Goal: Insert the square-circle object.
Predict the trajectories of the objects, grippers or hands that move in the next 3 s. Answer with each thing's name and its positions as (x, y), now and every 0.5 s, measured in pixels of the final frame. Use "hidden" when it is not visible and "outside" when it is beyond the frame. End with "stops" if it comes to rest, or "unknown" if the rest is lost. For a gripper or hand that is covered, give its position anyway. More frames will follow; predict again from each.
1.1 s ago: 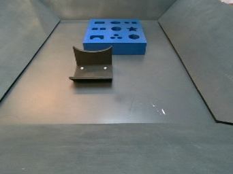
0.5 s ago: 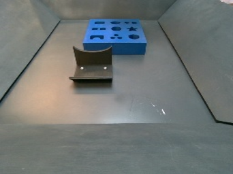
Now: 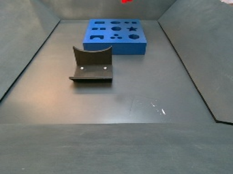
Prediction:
red square-circle peg: (127, 1) (128, 4) (129, 7) (130, 9) stops

